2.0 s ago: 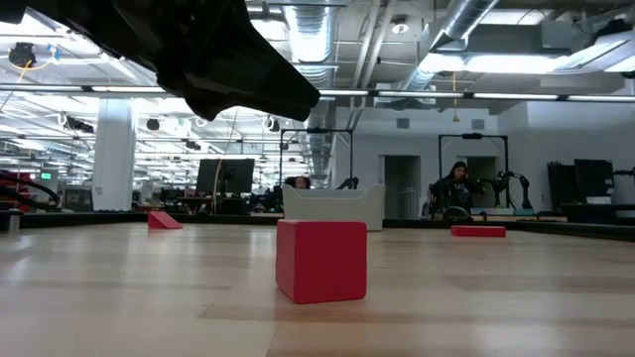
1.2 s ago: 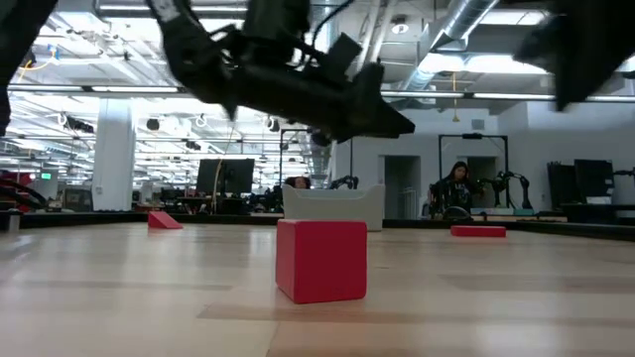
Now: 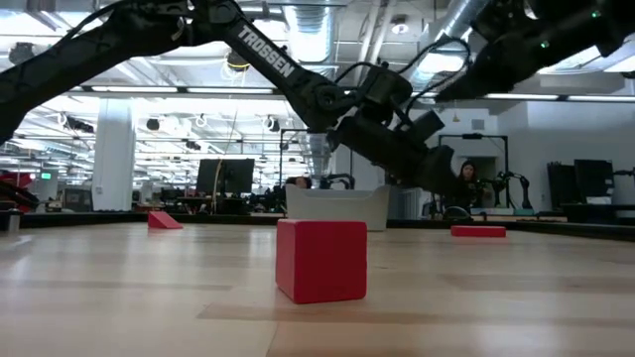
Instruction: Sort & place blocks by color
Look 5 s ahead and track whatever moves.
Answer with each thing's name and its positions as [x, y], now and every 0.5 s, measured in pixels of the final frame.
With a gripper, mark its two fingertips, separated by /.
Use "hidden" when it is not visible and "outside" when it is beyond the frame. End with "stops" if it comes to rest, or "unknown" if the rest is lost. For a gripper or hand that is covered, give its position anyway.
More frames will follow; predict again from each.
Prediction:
red flat rectangular block: [478, 231] [478, 231] [478, 231] [479, 231] [479, 231] [479, 227] [477, 221] [470, 215] [464, 186] [369, 154] [219, 114]
robot's left gripper: [454, 194]/[470, 197] [474, 164]/[489, 166] [471, 211]/[486, 216] [459, 228]/[472, 235] [462, 229]/[469, 234] [466, 220]/[471, 223] [456, 209]/[461, 211] [448, 205]/[451, 208] [441, 177]/[445, 179] [377, 152]/[380, 152] [226, 101]/[221, 98]
robot's right gripper: [435, 98]/[433, 100] [432, 72]/[431, 73] [432, 81]/[432, 82] [432, 81]/[432, 82] [432, 81]/[432, 82] [432, 80]/[432, 82] [458, 58]/[461, 64] [491, 50]/[495, 59] [494, 40]/[495, 50] [494, 40]/[495, 50] [452, 29]/[453, 40]

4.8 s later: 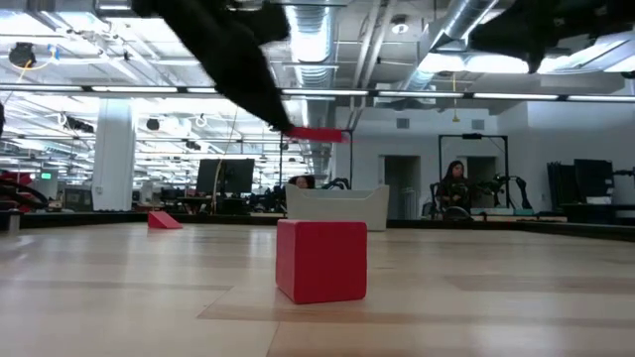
red flat rectangular block: [313, 134] [79, 83] hidden hidden hidden hidden hidden hidden hidden hidden hidden
robot's left gripper: [290, 131]/[289, 131] [70, 78]/[50, 67] outside outside outside outside outside [126, 76]/[106, 64] [191, 94]/[185, 88] [218, 121]/[230, 117] [183, 179]/[201, 178]
robot's right gripper: [468, 37]/[469, 48] [431, 21]/[431, 34] [410, 30]/[411, 43] [406, 33]/[407, 46] [407, 31]/[408, 45] [403, 40]/[405, 54] [400, 39]/[400, 52] outside/[351, 3] [280, 81]/[283, 93] [290, 109]/[294, 121] [302, 139]/[306, 148]

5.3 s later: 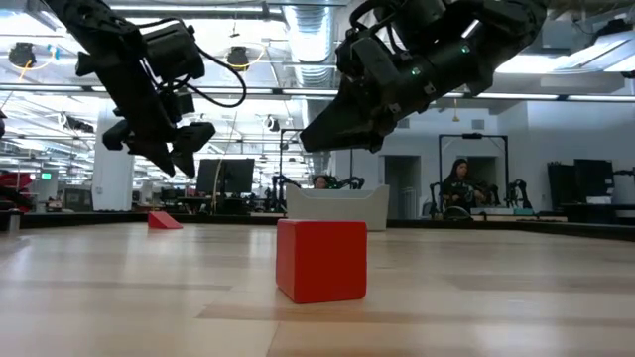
red wedge block: [163, 221] [163, 221] [159, 221] [158, 220] [176, 199] [137, 136] hidden hidden hidden hidden hidden
robot's left gripper: [174, 175]/[192, 177] [160, 185]/[191, 183] [137, 226]/[175, 224] [148, 224]/[175, 226] [171, 217]/[182, 219] [182, 148]/[190, 152] outside outside outside [111, 15]/outside [248, 61]/[223, 31]
robot's right gripper: [302, 139]/[307, 149] [302, 138]/[307, 150] [308, 144]/[312, 156] [314, 154]/[318, 165] [322, 166]/[325, 175] [328, 171]/[335, 174] [321, 146]/[330, 154] [314, 114]/[321, 127] [311, 116]/[320, 128] [313, 113]/[321, 125] [327, 112]/[334, 124]

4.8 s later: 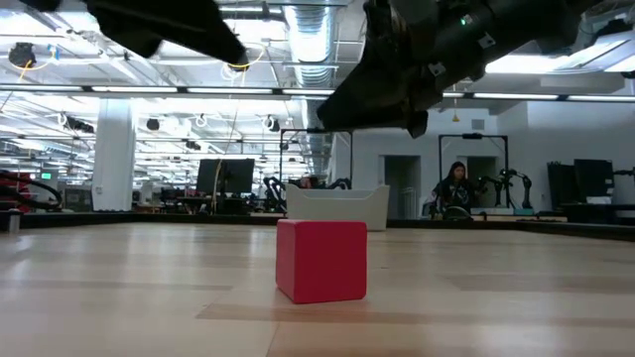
red cube: [321, 261] [321, 261] [321, 261] [319, 260] [316, 258] [313, 256] [310, 58] [307, 20] stops
robot's left gripper: [235, 50]/[210, 19] [228, 42]/[190, 5] [232, 32]/[207, 6] [230, 45]/[205, 24] [225, 60]/[202, 42] [220, 70]/[197, 57] [230, 79]/[220, 62] [280, 39]/[284, 20] [297, 54]/[307, 38] [299, 50]/[304, 43] [296, 50]/[302, 42]
robot's right gripper: [317, 116]/[325, 128] [350, 39]/[347, 62] [323, 86]/[307, 116] [335, 141]/[314, 170] [340, 228]/[321, 230] [333, 242]/[322, 241] outside/[325, 24] [320, 3]/[318, 29] outside/[318, 24] outside/[318, 27] [319, 4]/[324, 29]

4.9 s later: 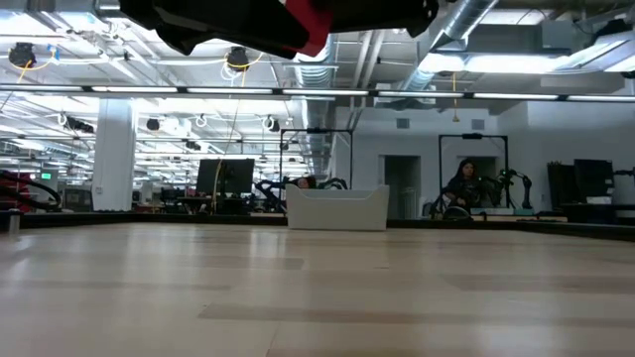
robot's left gripper: [298, 52]/[305, 43] [265, 52]/[267, 44] outside outside outside outside [84, 80]/[41, 78] [211, 120]/[194, 121] [281, 113]/[277, 116] [293, 123]/[287, 120] [272, 84]/[274, 82]
robot's right gripper: [317, 4]/[320, 30] [331, 8]/[338, 31] [347, 60]/[357, 73] [348, 60]/[357, 73] [348, 59]/[358, 72] [347, 57]/[356, 70] [307, 32]/[315, 49] [315, 44]/[313, 69] [419, 22]/[405, 46] [485, 46]/[464, 70] [487, 21]/[466, 47]

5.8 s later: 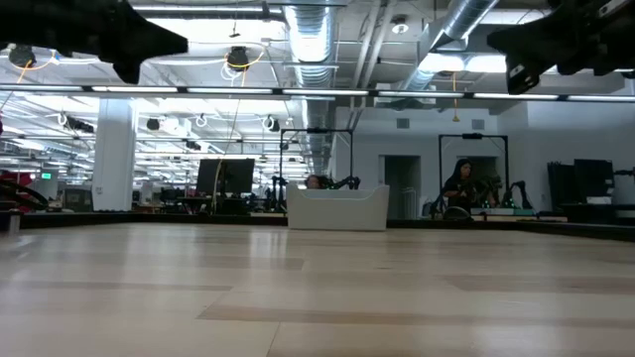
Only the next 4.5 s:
robot's left gripper: [191, 50]/[191, 45] [163, 33]/[163, 33] [163, 37]/[163, 37] [163, 32]/[163, 32] [164, 41]/[164, 41] [166, 59]/[166, 59] [168, 88]/[168, 88] stops
robot's right gripper: [487, 41]/[486, 42] [506, 20]/[505, 21] [517, 27]/[516, 28] [524, 36]/[523, 37] [530, 54]/[529, 55] [526, 78]/[522, 81] stops

